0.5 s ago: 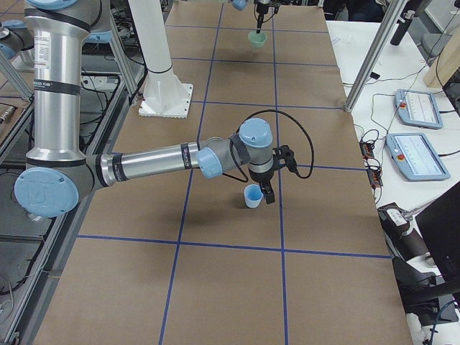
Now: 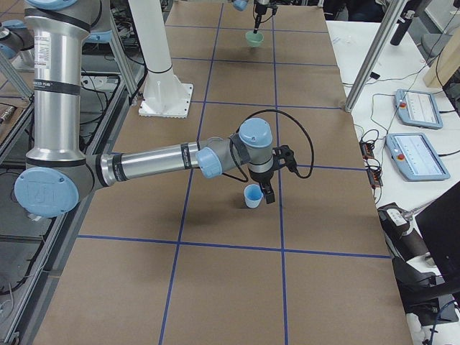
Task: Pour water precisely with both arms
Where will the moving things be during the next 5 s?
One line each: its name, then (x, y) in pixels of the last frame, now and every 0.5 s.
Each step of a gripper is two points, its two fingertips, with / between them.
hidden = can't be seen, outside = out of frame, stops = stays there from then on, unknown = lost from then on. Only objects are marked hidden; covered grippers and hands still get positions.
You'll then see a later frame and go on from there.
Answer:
robot's left gripper: (255, 34)/(255, 35) (252, 34)/(252, 35) (251, 34)/(251, 35) (259, 22)/(258, 26) (264, 6)/(262, 12) (263, 1)/(262, 7) outside/(263, 5) outside/(267, 2) stops
robot's right gripper: (261, 180)/(269, 201) (261, 180)/(269, 201) (261, 180)/(269, 201) (261, 180)/(269, 201) (260, 183)/(267, 204) (259, 187)/(265, 208) (262, 197)/(266, 220) (275, 201)/(279, 224) (273, 202)/(276, 225) (270, 205)/(272, 229) (268, 206)/(269, 231)

